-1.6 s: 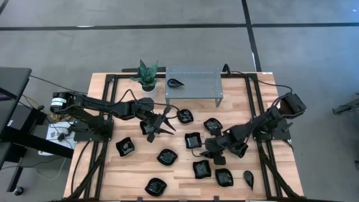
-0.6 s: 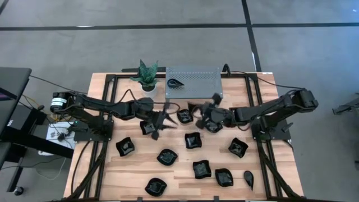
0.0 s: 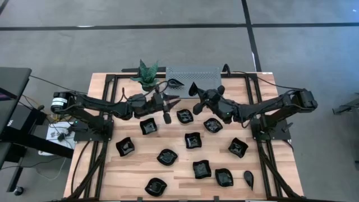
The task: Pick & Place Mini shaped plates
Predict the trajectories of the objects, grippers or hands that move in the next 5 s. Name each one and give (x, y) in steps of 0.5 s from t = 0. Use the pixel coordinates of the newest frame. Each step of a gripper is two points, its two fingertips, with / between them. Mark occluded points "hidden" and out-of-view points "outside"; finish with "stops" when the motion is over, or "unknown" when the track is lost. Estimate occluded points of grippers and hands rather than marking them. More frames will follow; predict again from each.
black teardrop mini plate: (194, 90) (192, 90) (190, 90) (190, 89) (193, 85) (191, 86) (185, 86) (178, 87) (175, 83) (173, 82) (172, 82)
robot's left gripper: (180, 97)/(181, 100) (184, 94)/(185, 97) (185, 92)/(186, 95) (186, 91)/(187, 94) (186, 87)/(188, 89) (188, 85)/(190, 88) (189, 86)/(189, 87) (179, 84)/(179, 84) (175, 80)/(175, 80) (174, 79)/(174, 79) (172, 81)/(172, 81)
robot's right gripper: (196, 89)/(196, 89) (197, 88)/(197, 88) (192, 90)/(192, 90) (192, 88)/(192, 88) (197, 83)/(197, 83) (195, 85)/(195, 85) (191, 88)/(193, 86) (193, 97)/(196, 92) (196, 97)/(200, 92) stops

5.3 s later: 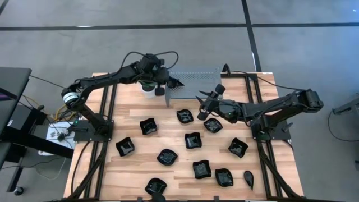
black teardrop mini plate: (171, 82) (156, 99) (150, 109) hidden hidden hidden hidden hidden (171, 103) (174, 80) hidden
robot's left gripper: (172, 79)/(172, 80) (173, 77)/(174, 78) (171, 100)/(171, 103) (149, 107)/(148, 110) (143, 107)/(141, 110) (145, 112)/(143, 114) (147, 115)/(144, 117) (153, 115)/(153, 115) (166, 108)/(166, 108) (176, 89)/(176, 89) (176, 82)/(176, 82)

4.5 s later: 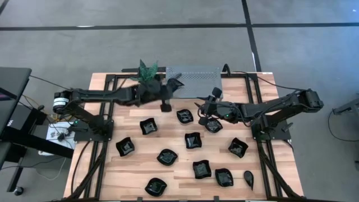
robot's left gripper: (176, 89)/(176, 89) (176, 82)/(176, 82) (178, 85)/(178, 87) (179, 86)/(180, 90) (170, 96)/(170, 100) (169, 98)/(169, 102) (170, 100)/(170, 104) (173, 95)/(174, 99) stops
robot's right gripper: (194, 103)/(197, 98) (194, 103)/(197, 98) (194, 103)/(197, 98) (195, 105)/(197, 100) (202, 130)/(203, 125) (226, 164)/(230, 162) (243, 182)/(249, 181) (243, 187)/(248, 186) (252, 188)/(257, 186) stops

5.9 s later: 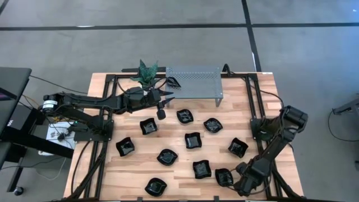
robot's left gripper: (174, 93)/(175, 97) (174, 94)/(175, 98) (179, 119)/(178, 123) (185, 138)/(183, 142) (185, 137)/(183, 141) (185, 137)/(183, 141) (185, 137)/(183, 141) (183, 144)/(181, 147) (183, 142)/(179, 148) (190, 136)/(187, 142) (191, 137)/(189, 142)
robot's right gripper: (254, 186)/(254, 186) (253, 184)/(253, 184) (249, 183)/(249, 183) (247, 180)/(247, 180) (245, 179)/(247, 178) (245, 178)/(247, 177) (242, 178)/(242, 178) (227, 167)/(227, 167) (207, 149)/(207, 149) (197, 146)/(197, 146) (198, 143)/(198, 143)

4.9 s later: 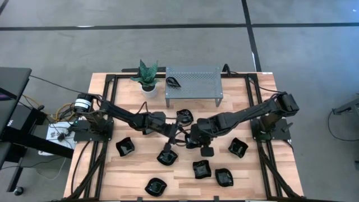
robot's left gripper: (191, 137)/(189, 142) (192, 136)/(190, 142) (194, 135)/(192, 139) (196, 133)/(194, 137) stops

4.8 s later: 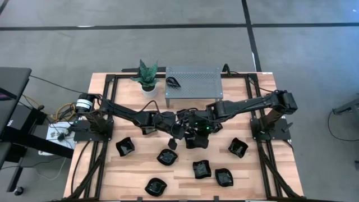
black teardrop mini plate: hidden hidden hidden (183, 110) (180, 99) (176, 85) (174, 82) stops
robot's left gripper: (193, 135)/(193, 136) (192, 137)/(192, 137) (191, 136)/(191, 136) (185, 123)/(185, 123) (171, 89)/(171, 89) (173, 89)/(173, 89) (172, 85)/(172, 86) (171, 86)/(171, 87) (169, 84)/(169, 84) (172, 83)/(172, 86) (173, 82)/(173, 85)
robot's right gripper: (198, 137)/(198, 137) (198, 138)/(198, 138) (201, 139)/(202, 134) (219, 134)/(220, 127) (214, 132)/(213, 125) stops

